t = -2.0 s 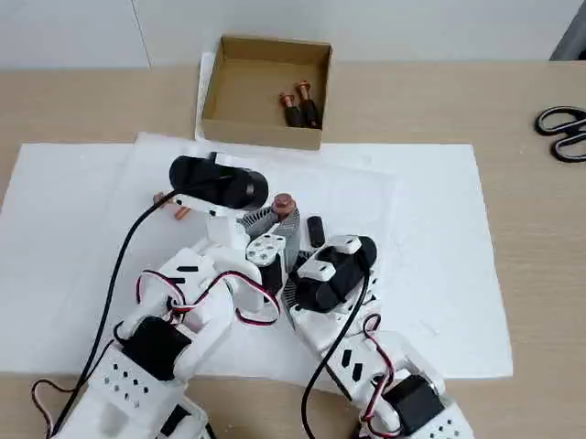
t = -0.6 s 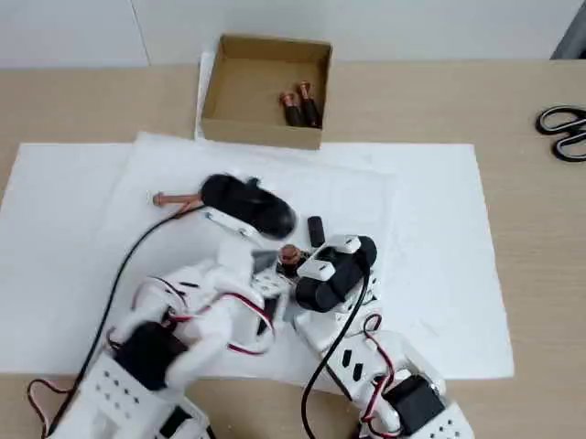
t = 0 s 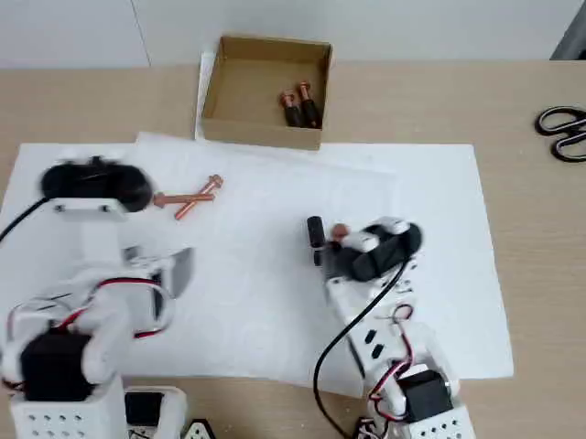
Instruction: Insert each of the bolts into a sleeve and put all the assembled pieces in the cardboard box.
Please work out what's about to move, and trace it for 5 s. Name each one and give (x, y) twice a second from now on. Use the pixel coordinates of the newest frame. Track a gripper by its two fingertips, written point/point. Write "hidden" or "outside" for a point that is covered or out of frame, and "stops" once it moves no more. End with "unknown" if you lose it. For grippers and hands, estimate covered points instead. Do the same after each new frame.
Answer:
copper bolt: (340, 237) hidden hidden hidden hidden hidden (266, 106) stops
black sleeve: (339, 246) hidden hidden hidden hidden hidden (270, 115) stops
left gripper: (137, 247)/(191, 250) (104, 256)/(159, 253) (71, 264)/(126, 255) (64, 266)/(120, 256) (64, 266)/(120, 256) (64, 266)/(120, 256) (63, 266)/(119, 256) (63, 266)/(119, 256) (67, 266)/(118, 254) (75, 264)/(111, 254) (77, 263)/(110, 254)
right gripper: (327, 247)/(351, 239) (319, 163)/(342, 156) (311, 80)/(332, 74) (280, 89)/(301, 83) (256, 108)/(281, 100) (272, 92)/(303, 84) (306, 88)/(340, 81) (321, 135)/(358, 128) (335, 189)/(368, 177) (327, 251)/(338, 219) (323, 268)/(328, 235)

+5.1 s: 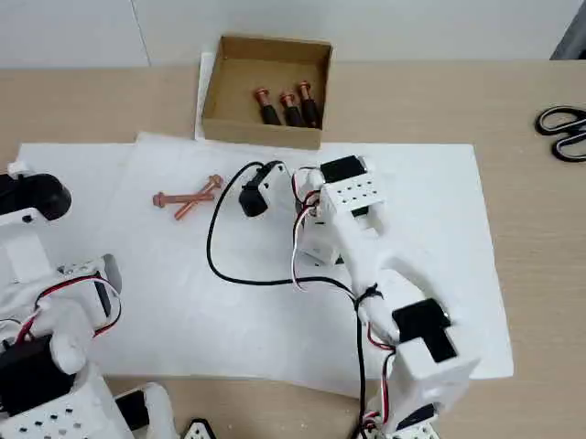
copper bolt: (183, 198) (183, 198) (184, 198) (184, 198) (185, 198) (185, 198) (185, 198) (185, 198) (192, 198) (183, 143) (182, 110)
black sleeve: (330, 257) hidden hidden hidden (344, 232) (344, 232) (344, 232) (344, 232) (344, 232) (361, 203) (372, 186)
left gripper: (77, 263)/(110, 254) (77, 263)/(110, 254) (91, 237)/(123, 227) (106, 211)/(137, 200) (127, 185)/(159, 171) (148, 198)/(178, 174) (156, 212)/(182, 186) (161, 214)/(179, 190) (177, 198)/(188, 187) (170, 138)/(183, 130) (172, 106)/(188, 100)
right gripper: (322, 269)/(327, 237) (323, 268)/(325, 250) (331, 258)/(329, 241) (338, 248)/(333, 231) (344, 240)/(336, 224) (344, 240)/(336, 224) (344, 240)/(336, 224) (344, 240)/(336, 224) (344, 240)/(336, 224) (355, 213)/(365, 200) (365, 218)/(387, 207)

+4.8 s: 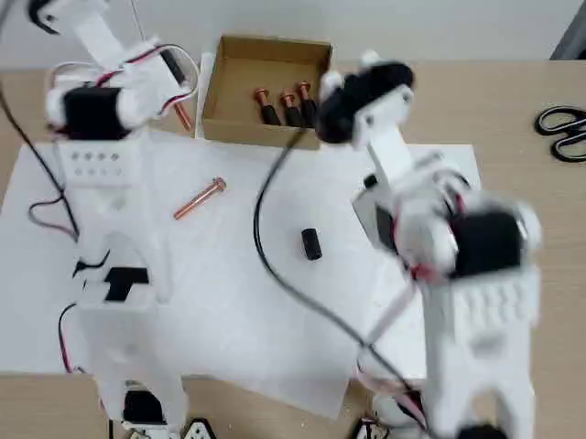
copper bolt: (178, 110) (189, 112) (213, 157) (265, 154) (299, 155) (337, 171) (319, 185) (317, 187) (315, 194) (313, 198) (311, 214)
black sleeve: (372, 186) hidden hidden (345, 245) (348, 234) hidden hidden hidden hidden hidden hidden
left gripper: (166, 102)/(179, 96) (181, 112)/(201, 107) (205, 157)/(224, 155) (256, 155)/(275, 153) (289, 154)/(309, 154) (329, 170)/(346, 171) (309, 183)/(329, 184) (307, 185)/(327, 186) (305, 192)/(325, 192) (303, 195)/(323, 197) (301, 212)/(321, 213)
right gripper: (362, 197)/(383, 186) (370, 250)/(395, 239) (350, 258)/(375, 247) (332, 250)/(357, 241) (330, 241)/(355, 234) (312, 255)/(336, 244) (311, 256)/(335, 245) (310, 258)/(333, 247) (306, 260)/(330, 249) stops

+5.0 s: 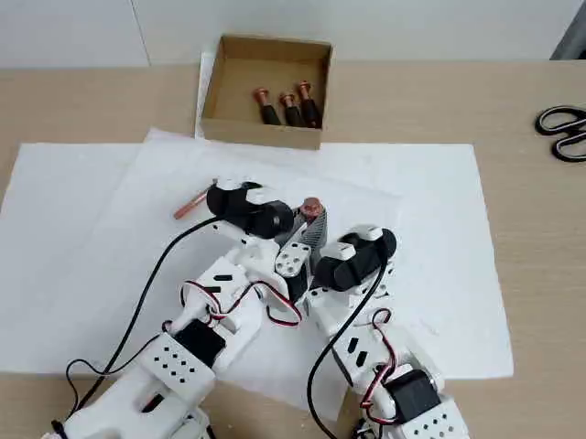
copper bolt: (311, 214) (309, 220) (315, 229) (319, 242) (348, 230) hidden hidden hidden hidden (288, 85) (289, 85)
black sleeve: hidden hidden hidden (320, 252) (348, 239) hidden hidden hidden hidden hidden hidden
left gripper: (301, 212)/(321, 213) (299, 219)/(320, 220) (305, 222)/(328, 228) (297, 216)/(335, 238) (189, 219)/(242, 217) (124, 240)/(174, 236) (121, 251)/(172, 248) (119, 260)/(170, 258) (119, 260)/(171, 258) (117, 253)/(168, 250) (118, 257)/(169, 253)
right gripper: (305, 261)/(329, 250) (304, 261)/(328, 250) (309, 258)/(332, 247) (309, 258)/(332, 247) (334, 236)/(360, 232) (341, 132)/(363, 124) (307, 103)/(328, 96) (279, 82)/(301, 76) (277, 92)/(307, 83) (287, 82)/(318, 73) (305, 102)/(338, 95)

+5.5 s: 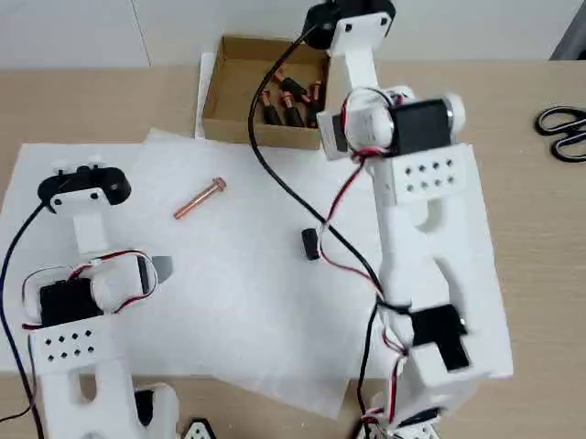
black sleeve: (311, 244) (311, 244) (311, 244) (312, 244) (322, 235) (344, 219) (363, 215) (363, 215) (363, 214) (363, 214) (368, 202)
white paper sheet: (239, 269) (239, 269) (239, 269) (239, 269) (235, 270) (228, 271) (228, 271) (228, 271) (232, 257) stops
left gripper: (119, 260)/(170, 257) (119, 260)/(170, 257) (119, 260)/(170, 257) (119, 260)/(170, 257) (126, 257)/(177, 257) (148, 234)/(192, 246) (172, 192)/(202, 221) (184, 181)/(208, 209) (192, 178)/(204, 194) (190, 170)/(200, 181) (185, 164)/(199, 174)
right gripper: (323, 123)/(359, 117) (312, 190)/(347, 181) (299, 235)/(332, 224) (298, 247)/(325, 238) (311, 236)/(331, 230) (333, 219)/(353, 214) (352, 214)/(373, 210) (352, 214)/(373, 210) (352, 213)/(373, 209) (352, 213)/(373, 209) (356, 204)/(378, 200)

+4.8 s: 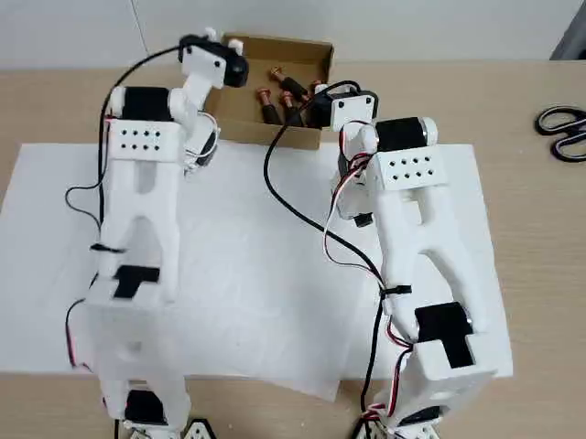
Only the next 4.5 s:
copper bolt: hidden (197, 186) (198, 180) (201, 175) (216, 169) (256, 166) (278, 179) (288, 188) (291, 194) (287, 194)
black sleeve: (363, 214) (375, 185) (375, 185) (366, 202) hidden hidden hidden hidden hidden hidden
left gripper: (184, 155)/(196, 166) (187, 177)/(203, 186) (190, 180)/(209, 186) (192, 174)/(213, 174) (208, 171)/(228, 170) (248, 168)/(267, 167) (270, 181)/(289, 181) (280, 191)/(299, 191) (282, 197)/(302, 198) (278, 196)/(298, 196)
right gripper: (352, 213)/(373, 209) (363, 191)/(386, 185) (363, 194)/(387, 186) (348, 212)/(372, 204) (322, 224)/(345, 215) (307, 240)/(330, 230) (294, 249)/(317, 238) (287, 255)/(310, 242) (284, 257)/(307, 244) (283, 257)/(306, 244)

